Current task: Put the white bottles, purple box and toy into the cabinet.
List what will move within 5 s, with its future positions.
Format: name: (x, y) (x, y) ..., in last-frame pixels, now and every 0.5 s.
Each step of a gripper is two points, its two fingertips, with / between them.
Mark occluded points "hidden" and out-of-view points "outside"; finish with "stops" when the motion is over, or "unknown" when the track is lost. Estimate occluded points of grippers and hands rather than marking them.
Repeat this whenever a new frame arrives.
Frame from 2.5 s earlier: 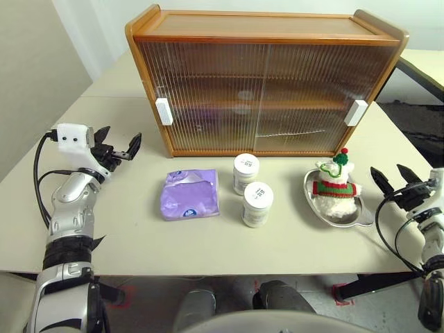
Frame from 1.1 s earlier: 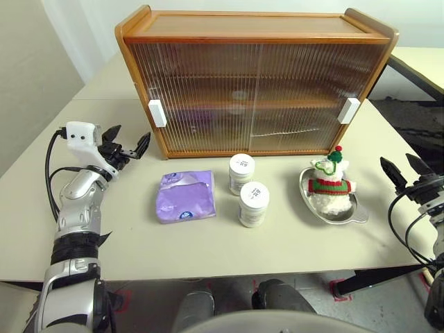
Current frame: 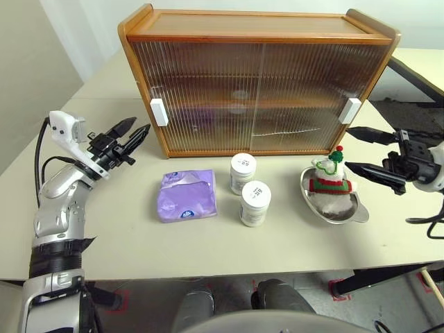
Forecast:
ribbed glass sliding door with white handle: (205, 96) (212, 95) (215, 94) (219, 94) (222, 94) (226, 94) (233, 95) (245, 95) (263, 96) (279, 96) (293, 96)
purple tissue pack: (187, 196) (192, 194) (194, 192) (197, 192) (200, 193) (200, 192) (196, 193) (195, 194) (195, 194) (193, 195) (191, 196)
white bottle: (243, 173) (248, 173) (250, 173) (253, 174) (255, 174) (256, 174) (252, 174) (251, 173) (250, 173) (248, 173) (247, 173)
white bottle: (255, 204) (259, 204) (261, 203) (264, 204) (267, 206) (268, 206) (264, 204) (263, 204) stops
left gripper: (136, 117)/(150, 124) (149, 117)/(151, 119) (157, 108)/(159, 110) (161, 107)/(163, 109) (164, 109)/(166, 111) (170, 111)/(171, 113) (182, 117)/(183, 119) (194, 116)/(196, 119) (211, 114)/(212, 117) (226, 115)/(228, 117) (238, 116)/(240, 118)
right gripper: (345, 164)/(346, 130) (338, 160)/(339, 125) (334, 157)/(336, 123) (333, 157)/(337, 123) (334, 156)/(337, 121) (336, 154)/(339, 118) (338, 153)/(340, 117) (338, 154)/(340, 120) (339, 156)/(340, 124) (340, 147)/(342, 119) (340, 146)/(342, 118)

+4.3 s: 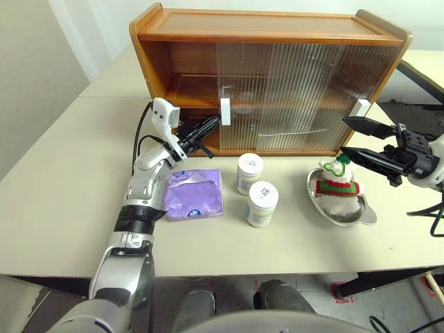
ribbed glass sliding door with white handle: (271, 96) (291, 96) (295, 95) (300, 95) (300, 95) (295, 94) (298, 94) (299, 95) (304, 96) stops
purple tissue pack: (194, 195) (191, 196) (191, 196) (191, 196) (189, 198) (185, 199) (186, 198) (189, 191) (198, 148) (201, 111) (197, 88)
left gripper: (219, 114)/(221, 117) (237, 115)/(239, 117) (240, 116)/(241, 118) (244, 115)/(245, 118) (236, 113)/(241, 119) (205, 136)/(215, 143) (179, 187)/(184, 186) (180, 191)/(182, 189) (186, 150)/(186, 146) (187, 116)/(187, 111) (183, 95)/(182, 90)

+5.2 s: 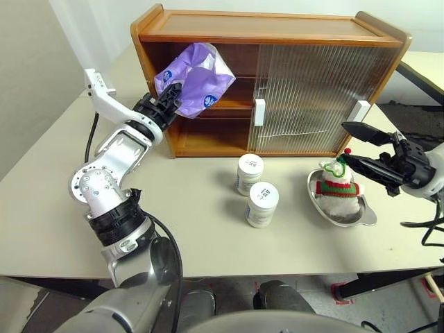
purple tissue pack: (195, 80) (202, 74) (207, 79) (212, 83) (212, 85) (213, 85) (214, 83) (212, 79) (210, 74) stops
left gripper: (181, 88)/(180, 83) (189, 82)/(187, 77) (190, 81)/(188, 64) (190, 80)/(190, 51) (189, 77)/(189, 47) (204, 77)/(205, 64) (221, 90)/(222, 87) (215, 87)/(217, 85) (210, 84)/(212, 83) (209, 107)/(217, 117) (212, 139)/(229, 163)
right gripper: (341, 155)/(341, 123) (341, 155)/(342, 124) (339, 158)/(341, 128) (338, 161)/(341, 132) (339, 164)/(342, 135) (340, 164)/(343, 133) (341, 163)/(343, 133) (340, 164)/(343, 134) (340, 164)/(343, 135) (338, 168)/(340, 137) (333, 171)/(335, 140)

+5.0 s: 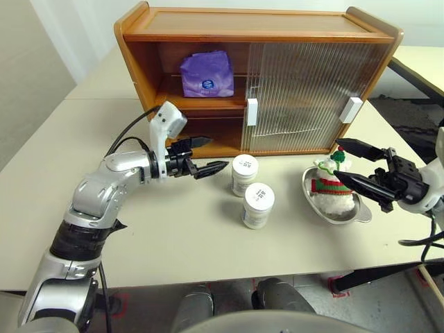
ribbed glass sliding door with white handle: (300, 95) (300, 95) (298, 95) (297, 95) (296, 95) (297, 95) (294, 95) stops
purple tissue pack: (207, 75) (206, 75) (205, 75) (204, 76) (203, 76) (204, 76) (203, 76) (202, 76) stops
white bottle: (245, 175) (244, 175) (243, 175) (241, 175) (233, 166) (203, 137) (207, 132) stops
left gripper: (212, 139)/(229, 163) (222, 160)/(237, 184) (232, 175)/(245, 197) (242, 175)/(254, 194) (233, 167)/(245, 181) (201, 137)/(216, 147) (199, 135)/(219, 142) (200, 132)/(220, 137) (193, 133)/(221, 139) (189, 142)/(216, 146) (199, 143)/(202, 144)

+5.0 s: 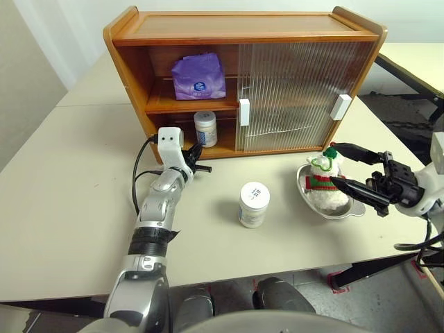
ribbed glass sliding door with white handle: (291, 95) (292, 95) (291, 95) (290, 95) (287, 94) (282, 94) (289, 94) stops
purple tissue pack: (198, 77) (199, 77) (198, 77) (197, 77) (194, 78) (189, 78) (196, 77) stops
white bottle: (205, 129) (206, 129) (213, 128) (220, 128) (223, 127) (220, 128) (225, 127) stops
white bottle: (253, 205) (254, 205) (254, 205) (253, 205) (250, 205) (248, 205) (252, 205) (254, 206) (254, 205) (239, 183) (205, 139)
left gripper: (199, 143)/(202, 144) (191, 139)/(194, 139) (200, 136)/(202, 137) (208, 134)/(211, 134) (210, 130)/(213, 131) (209, 139)/(222, 147) (218, 185)/(225, 212) (247, 200)/(251, 234) (254, 198)/(260, 227) (238, 180)/(247, 201) (201, 140)/(218, 149)

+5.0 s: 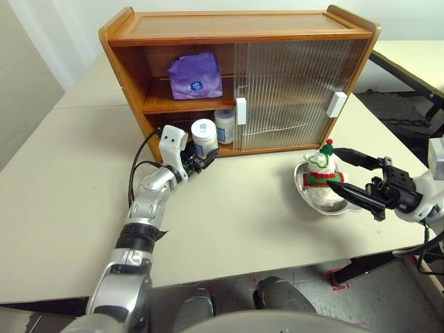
ribbed glass sliding door with white handle: (287, 94) (287, 94) (282, 94) (276, 93) (272, 93) (281, 94) (292, 94) (287, 94) (282, 94) (276, 93) (269, 93)
purple tissue pack: (196, 77) (194, 76) (191, 77) (185, 77) (180, 78) (189, 77) (200, 76) (196, 76) (189, 77) (185, 78) (179, 79)
white bottle: (225, 126) (224, 126) (221, 126) (216, 126) (212, 126) (219, 126) (228, 126) (225, 126) (220, 126) (215, 127) (210, 127)
white bottle: (205, 139) (196, 133) (193, 129) (188, 127) (184, 128) (191, 128) (200, 126) (196, 127) (191, 128) (187, 128) (182, 129)
left gripper: (201, 140)/(218, 149) (189, 134)/(209, 141) (184, 131)/(204, 137) (178, 130)/(201, 135) (169, 133)/(198, 137) (176, 145)/(202, 148) (248, 144)/(252, 148) (267, 123)/(268, 126) (258, 119)/(259, 121) (249, 114)/(251, 116) (238, 110)/(240, 113)

